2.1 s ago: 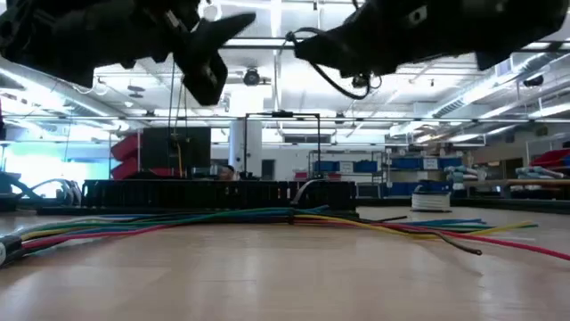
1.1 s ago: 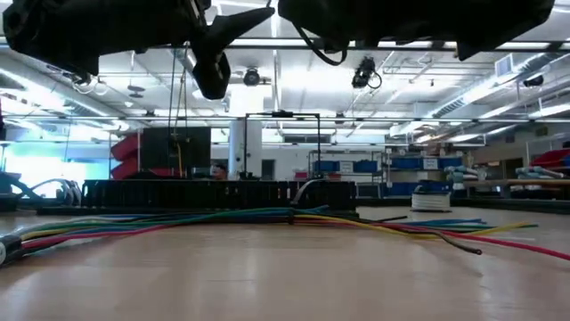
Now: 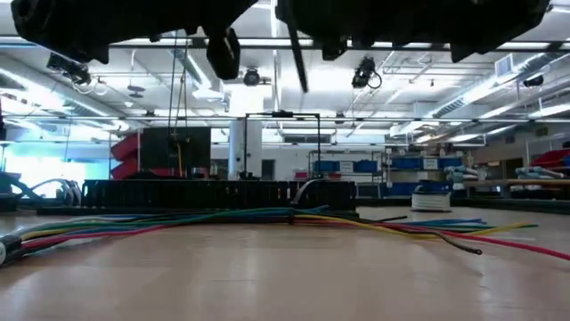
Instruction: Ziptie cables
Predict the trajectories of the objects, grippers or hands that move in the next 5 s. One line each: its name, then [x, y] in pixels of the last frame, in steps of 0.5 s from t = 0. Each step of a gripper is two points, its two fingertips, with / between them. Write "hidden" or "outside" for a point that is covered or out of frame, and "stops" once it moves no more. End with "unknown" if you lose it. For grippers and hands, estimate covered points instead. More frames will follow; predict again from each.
black zip tie: [291, 37] [284, 43] [182, 56] [146, 63] [126, 67] [107, 72] [103, 74] [105, 73] [104, 72] [114, 71] [125, 70]
multicolored cable bundle: [272, 220] [272, 220] [272, 220] [286, 219] [304, 217] [322, 214] [311, 216] [307, 217] [307, 217] [310, 205] [312, 191]
long black duct cover: [198, 213] [198, 213] [198, 213] [202, 213] [206, 213] [211, 212] stops
left gripper: [271, 0]/[267, 0] [272, 1]/[269, 0] [179, 15]/[176, 10] [145, 20]/[143, 14] [127, 22]/[124, 16] [108, 24]/[105, 18] [104, 26]/[102, 20] [105, 25]/[102, 20] [105, 25]/[102, 20] [114, 24]/[111, 18] [125, 22]/[123, 17]
right gripper: [276, 17]/[276, 8] [288, 37]/[297, 12] [274, 102]/[285, 81] [256, 133]/[265, 119] [237, 156]/[244, 148] [218, 178]/[222, 177] [193, 164]/[198, 158] [160, 203]/[152, 184] [175, 225]/[168, 217] [195, 182]/[189, 177] [213, 124]/[208, 119]

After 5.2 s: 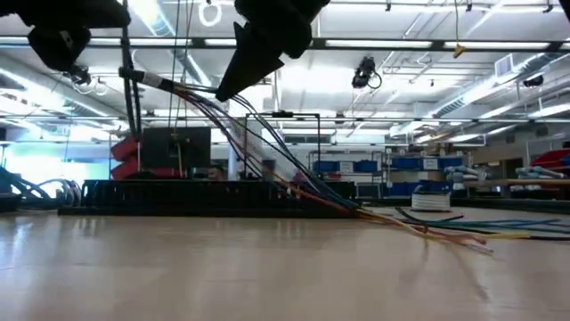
black zip tie: [130, 70] [178, 94] [192, 130] [201, 149] [209, 155] [212, 154] [212, 154] [211, 154] [208, 151] [212, 150] [217, 150]
multicolored cable bundle: [313, 185] [294, 191] [300, 213] [299, 215] stops
left gripper: [130, 21]/[127, 16] [181, 48]/[179, 43] [207, 82]/[206, 76] [212, 111]/[213, 104] [218, 117]/[220, 110] [220, 113]/[222, 106] [220, 114]/[222, 107] [219, 116]/[221, 108] [218, 119]/[219, 112] [221, 140]/[223, 133] [225, 155]/[228, 148]
right gripper: [221, 101]/[216, 96] [199, 98]/[193, 91] [222, 123]/[216, 118] [229, 112]/[223, 108] [224, 101]/[219, 94] [219, 96]/[213, 88] [219, 95]/[212, 87] [218, 92]/[211, 85] [214, 89]/[208, 82] [219, 85]/[212, 78] [228, 83]/[221, 76]

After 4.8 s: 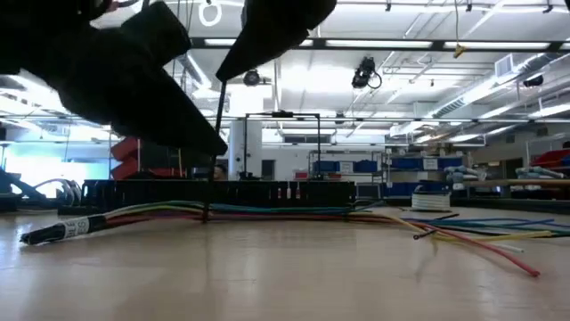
black zip tie: [215, 150] [220, 151] [221, 151] [225, 140] [229, 131] [230, 128] [232, 123] [237, 111] [239, 102] [241, 93] [241, 89]
multicolored cable bundle: [295, 216] [297, 215] [298, 215] [302, 212] [305, 210] [305, 210] [307, 208] [312, 203] [312, 199] [312, 194] [312, 193]
left gripper: [224, 154]/[226, 147] [228, 155]/[231, 148] [227, 163]/[230, 156] [232, 151]/[235, 143] [238, 138]/[240, 130] [239, 134]/[241, 126] [241, 131]/[243, 123] [247, 120]/[248, 112] stops
right gripper: [223, 82]/[216, 75] [235, 83]/[229, 77] [263, 25]/[256, 23] [263, 51]/[255, 46] [248, 89]/[239, 79] [232, 91]/[226, 78] [239, 95]/[233, 87] [245, 82]/[239, 76] [247, 59]/[242, 53] [250, 37]/[245, 30] [251, 27]/[246, 21]

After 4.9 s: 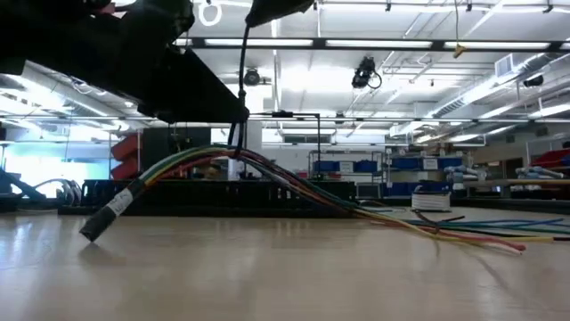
black zip tie: [241, 89] [241, 86] [248, 105] [249, 106] [248, 105] [244, 101] [241, 98] [237, 91] [240, 84] [244, 75] [248, 65]
multicolored cable bundle: [312, 193] [313, 190] [310, 206] [309, 207] [307, 206] [305, 205] [304, 203] [304, 200] [307, 195] [308, 192] [308, 188]
left gripper: [247, 120]/[248, 112] [248, 113]/[250, 103] [248, 110]/[252, 99] [242, 106]/[246, 93] [240, 108]/[245, 96] [244, 112]/[248, 101] [241, 124]/[245, 116] [241, 126]/[244, 118] stops
right gripper: [251, 28]/[246, 21] [252, 27]/[247, 20] [263, 62]/[257, 54] [265, 62]/[259, 54] [262, 58]/[256, 51] [257, 54]/[252, 47] [254, 51]/[249, 44] [249, 44]/[244, 36] [255, 34]/[249, 27] [263, 18]/[257, 12] [271, 4]/[266, 0]

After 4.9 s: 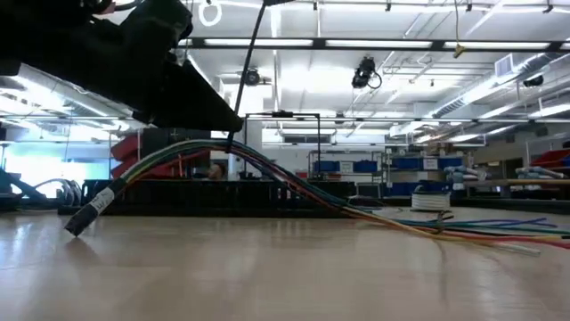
black zip tie: [247, 68] [256, 54] [257, 54] [245, 47] [232, 40] [222, 31] [212, 19] [206, 15] [204, 22] [199, 30] [181, 46]
multicolored cable bundle: [308, 189] [308, 182] [311, 183] [302, 176] [294, 170] [283, 156] [270, 137] [261, 122] [258, 116] [250, 113] [226, 122]
left gripper: [240, 130]/[243, 121] [242, 124]/[247, 115] [242, 124]/[247, 115] [232, 112]/[236, 104] [221, 100]/[225, 92] [214, 82]/[217, 74] [208, 60]/[211, 52] [202, 51]/[206, 42] [199, 61]/[202, 53] [191, 73]/[194, 65] [165, 93]/[169, 86]
right gripper: [269, 5]/[264, 0] [280, 0]/[274, 0] [283, 0]/[278, 0] [306, 22]/[301, 19] [329, 44]/[324, 39] [330, 74]/[324, 66] [316, 110]/[308, 98] [302, 136]/[294, 123] [289, 147]/[282, 137] [273, 156]/[267, 149] [246, 153]/[240, 148]

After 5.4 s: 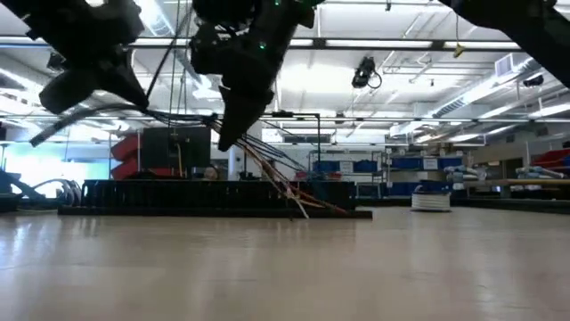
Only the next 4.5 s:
black zip tie: [167, 59] [182, 91] [198, 123] hidden hidden hidden hidden [218, 140] [244, 165] [250, 161]
multicolored cable bundle: [207, 129] [228, 150] [249, 171] [295, 165] [340, 159] [344, 141] [320, 116] [311, 101] [341, 129] [350, 162]
black slotted cable duct: [219, 195] [221, 195] [224, 195] [271, 197] [319, 200] [338, 201] [338, 201] [338, 201] [333, 201] [330, 201]
long black duct cover: [215, 212] [214, 213] [213, 213] [214, 218] [216, 223] stops
left gripper: [145, 110]/[148, 103] [157, 131]/[161, 124] [169, 152]/[175, 145] [163, 126]/[168, 120] [156, 101]/[162, 95] [157, 95]/[163, 89] [164, 101]/[170, 95] [170, 106]/[175, 100] [171, 113]/[177, 107] [176, 119]/[182, 113]
right gripper: [224, 152]/[218, 147] [253, 167]/[248, 163] [281, 182]/[277, 179] [333, 176]/[326, 174] [385, 171]/[376, 168] [389, 150]/[378, 148] [360, 120]/[350, 117] [349, 99]/[339, 95] [384, 125]/[374, 123] [388, 141]/[379, 139]

